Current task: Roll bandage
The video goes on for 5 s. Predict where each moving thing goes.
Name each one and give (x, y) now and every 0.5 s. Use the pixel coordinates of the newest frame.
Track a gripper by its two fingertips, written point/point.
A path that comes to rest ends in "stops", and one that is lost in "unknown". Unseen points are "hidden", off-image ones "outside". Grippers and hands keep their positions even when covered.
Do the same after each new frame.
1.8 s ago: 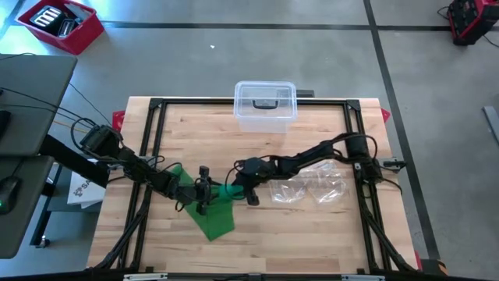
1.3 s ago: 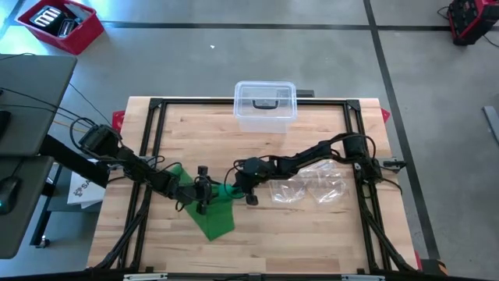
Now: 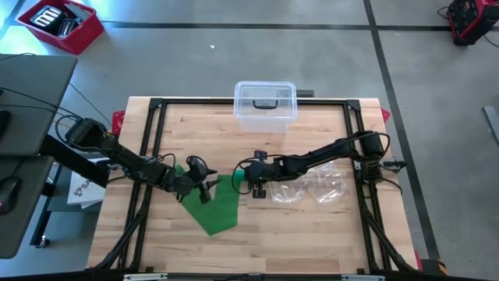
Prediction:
teal rolled bandage: (246, 177) (247, 164) stops
clear plastic bag: (288, 184) (288, 184) (288, 184) (288, 184) (286, 184) (285, 183) (280, 180) (272, 183) (264, 185) (259, 184) (259, 187)
robot's left gripper: (217, 172)/(220, 180) (222, 177)/(224, 186) (222, 177)/(224, 185) (222, 178)/(224, 187) (222, 181)/(223, 189) (225, 181)/(226, 190) (226, 181)/(228, 190) (240, 183)/(239, 193) (244, 185)/(244, 195) (248, 183)/(248, 188) (244, 190)/(244, 190)
robot's right gripper: (247, 176)/(247, 175) (249, 164)/(249, 163) (249, 168)/(249, 165) (247, 173)/(249, 163) (272, 184)/(273, 173) (289, 173)/(291, 165) (288, 174)/(288, 174) (278, 186)/(278, 186) (272, 180)/(272, 180) (270, 179)/(270, 179) (271, 190)/(272, 185)

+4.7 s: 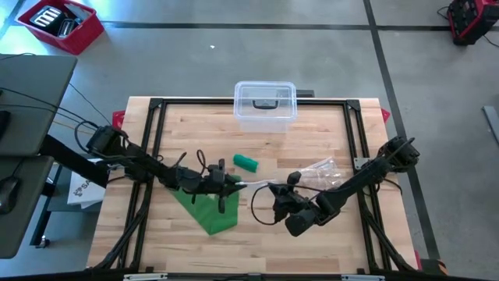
clear plastic bag: (258, 184) (260, 190) (261, 203) (261, 206) (260, 208) (261, 210) (260, 212) stops
robot's left gripper: (247, 185)/(247, 185) (246, 193)/(246, 194) (252, 202)/(252, 202) (253, 202)/(253, 202) (253, 203)/(253, 203) stops
robot's right gripper: (268, 184)/(268, 184) (271, 197)/(272, 188) (254, 209)/(253, 199) (246, 206)/(246, 200) (250, 202)/(250, 199) (255, 202)/(255, 202) (271, 202)/(271, 202) (270, 205)/(270, 204) (254, 209)/(254, 202) (262, 205)/(262, 203) (276, 205)/(276, 204)

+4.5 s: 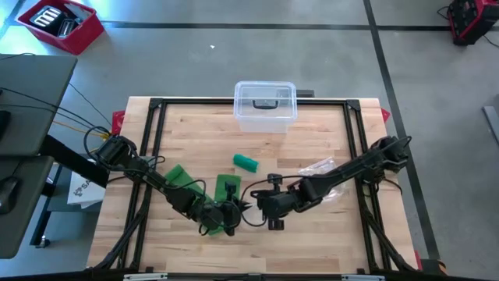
clear plastic bag: (260, 213) (259, 215) (258, 217) (257, 218) (257, 218) (257, 217) (259, 214) (262, 194) (267, 187) (266, 196) (271, 186)
robot's left gripper: (252, 205)/(252, 205) (252, 206)/(252, 206) (252, 206)/(252, 206) (251, 206)/(251, 206) (251, 206)/(251, 206) (252, 206)/(252, 206) (253, 208)/(253, 208) (244, 192)/(244, 197) (241, 185)/(242, 193) (263, 180)/(265, 189) (270, 172)/(271, 180)
robot's right gripper: (262, 205)/(262, 203) (276, 205)/(276, 204) (277, 207)/(278, 201) (267, 205)/(266, 198) (267, 206)/(266, 199) (264, 209)/(263, 202) (264, 208)/(263, 202) (278, 168)/(278, 168) (279, 192)/(279, 192) (273, 189)/(273, 189) (275, 174)/(275, 174)

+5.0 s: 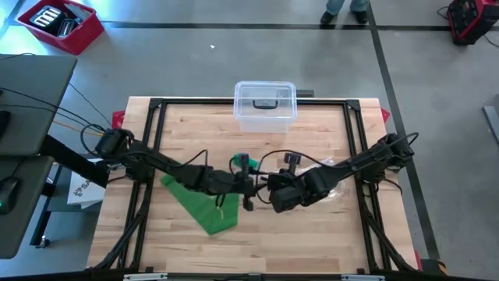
clear plastic bag: (271, 186) (271, 187) (270, 187) (269, 188) (266, 191) (264, 194) (246, 181) (229, 168) (216, 162) (216, 162) (224, 159)
robot's left gripper: (270, 172)/(271, 180) (264, 169)/(265, 177) (266, 177)/(266, 183) (262, 182)/(262, 182) (256, 178)/(256, 178) (261, 188)/(261, 188) (255, 170)/(255, 170) (228, 160)/(228, 160) (205, 155)/(205, 155) (206, 158)/(206, 158) (214, 159)/(214, 159)
robot's right gripper: (275, 174)/(275, 174) (275, 177)/(275, 177) (271, 188)/(271, 188) (268, 184)/(268, 184) (267, 199)/(266, 191) (263, 197)/(262, 190) (260, 207)/(258, 200) (263, 193)/(262, 185) (250, 174)/(251, 165) (248, 172)/(250, 161) (255, 171)/(256, 171)

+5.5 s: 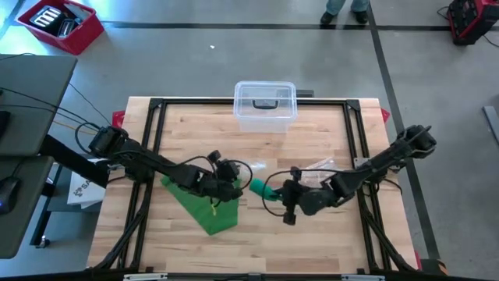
teal rolled bandage: (263, 190) (261, 174) (261, 186) (262, 185) (264, 184) (265, 180) (268, 174) (270, 174) (268, 175) (267, 176) (261, 170)
clear plastic bag: (249, 169) (249, 158) (251, 156) (258, 158) (264, 160) (268, 160) (267, 158) (268, 159) (268, 162) (265, 162) (257, 155)
robot's left gripper: (241, 165)/(241, 165) (251, 165)/(251, 165) (255, 163)/(255, 163) (255, 159)/(255, 159) (260, 159)/(260, 159) (257, 160)/(257, 160) (259, 161)/(259, 161) (261, 162)/(261, 162) (260, 166)/(260, 166) (261, 168)/(261, 168) (262, 171)/(262, 171)
robot's right gripper: (269, 194)/(269, 193) (266, 180)/(266, 179) (266, 190)/(267, 189) (269, 195)/(269, 194) (271, 175)/(271, 174) (272, 190)/(272, 190) (273, 176)/(273, 175) (271, 183)/(271, 182) (273, 177)/(274, 177) (271, 177)/(272, 176) (266, 176)/(266, 176)

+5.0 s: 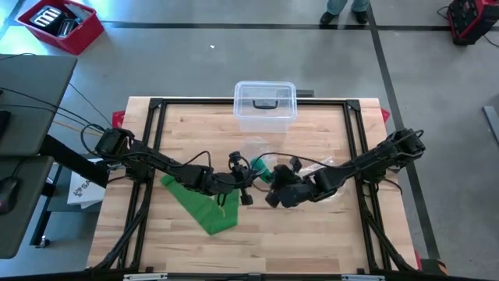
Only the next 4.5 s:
teal rolled bandage: (261, 170) (264, 165) (260, 168) (261, 169) (264, 176) (263, 186) (260, 187) (257, 187) (261, 189) (265, 191)
clear plastic bag: (257, 155) (261, 158) (256, 159) (263, 158) (268, 170) (265, 182) (264, 183) (263, 187) stops
robot's left gripper: (262, 171)/(262, 171) (264, 177)/(264, 177) (263, 174)/(263, 174) (261, 171)/(261, 171) (263, 175)/(263, 175) (262, 181)/(262, 181) (260, 189)/(260, 189) (258, 184)/(258, 184) (256, 193)/(256, 193) (259, 179)/(259, 184)
robot's right gripper: (266, 176)/(266, 176) (270, 168)/(270, 168) (260, 179)/(264, 174) (263, 174)/(269, 167) (263, 217)/(263, 209) (262, 192)/(262, 191) (261, 193)/(261, 193) (278, 198)/(278, 195) (273, 204)/(275, 196) (273, 203)/(273, 203)

